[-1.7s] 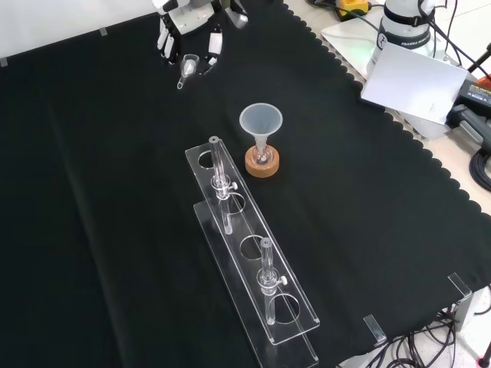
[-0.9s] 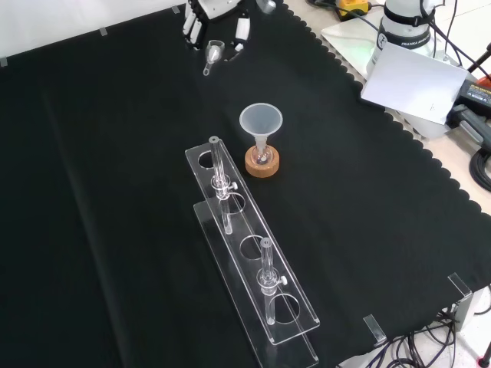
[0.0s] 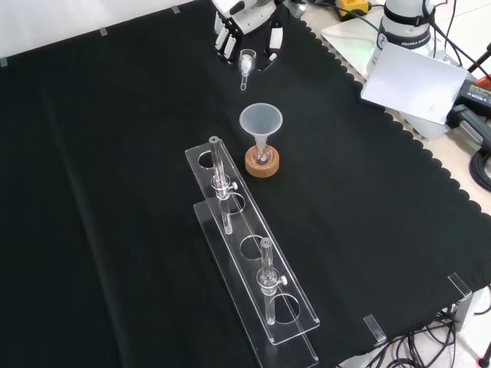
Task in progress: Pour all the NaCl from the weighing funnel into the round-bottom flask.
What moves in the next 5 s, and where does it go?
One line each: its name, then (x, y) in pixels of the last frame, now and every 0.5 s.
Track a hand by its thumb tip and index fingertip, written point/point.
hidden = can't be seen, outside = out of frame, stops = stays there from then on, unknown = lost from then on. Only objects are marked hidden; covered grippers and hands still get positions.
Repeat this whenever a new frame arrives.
glass weighing funnel: (246, 67) (251, 69) (256, 72) (258, 76) (261, 79) (262, 80) (263, 81) (264, 83) (268, 77) (269, 71) (258, 70)
white NaCl powder: (246, 64) (251, 66) (256, 69) (258, 73) (261, 76) (262, 78) (263, 80) (264, 82) (268, 77) (268, 71) (258, 70)
five-fingered robot hand: (259, 68)/(236, 61) (264, 70)/(242, 64) (269, 72)/(247, 67) (272, 76)/(250, 71) (273, 79)/(252, 74) (274, 80)/(253, 75) (275, 80)/(254, 77) (276, 81)/(255, 78) (281, 76)/(259, 73) (282, 71)/(259, 67) (270, 71)/(248, 66)

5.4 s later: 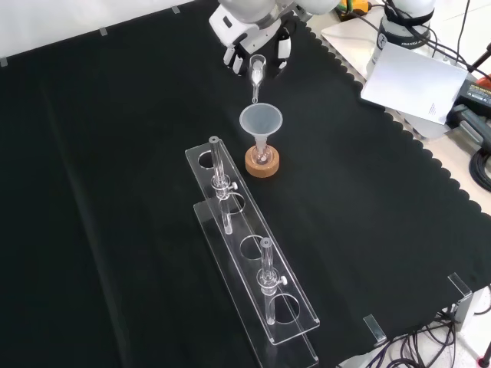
white NaCl powder: (257, 74) (260, 76) (262, 79) (263, 80) (262, 79) (261, 78) (261, 78) (261, 79) (262, 82) (262, 110) (262, 147)

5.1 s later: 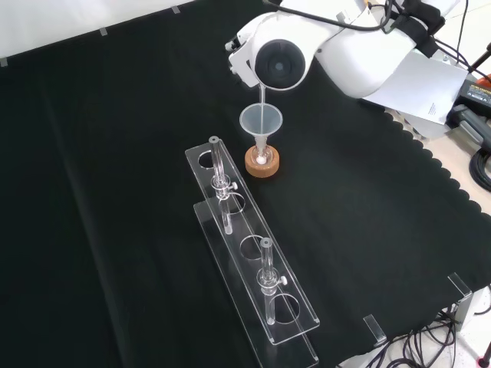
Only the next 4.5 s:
glass weighing funnel: (262, 79) (263, 80) (263, 82) hidden hidden (259, 77) (256, 73) (252, 71) (246, 63) (241, 52)
five-fingered robot hand: (274, 71)/(252, 69) (275, 71)/(253, 69) (275, 73)/(253, 71) (274, 73)/(253, 70) (273, 71)/(251, 68) (271, 69)/(249, 66) (268, 69)/(246, 65) (265, 69)/(243, 64) (260, 63)/(237, 58) (254, 54)/(231, 47)

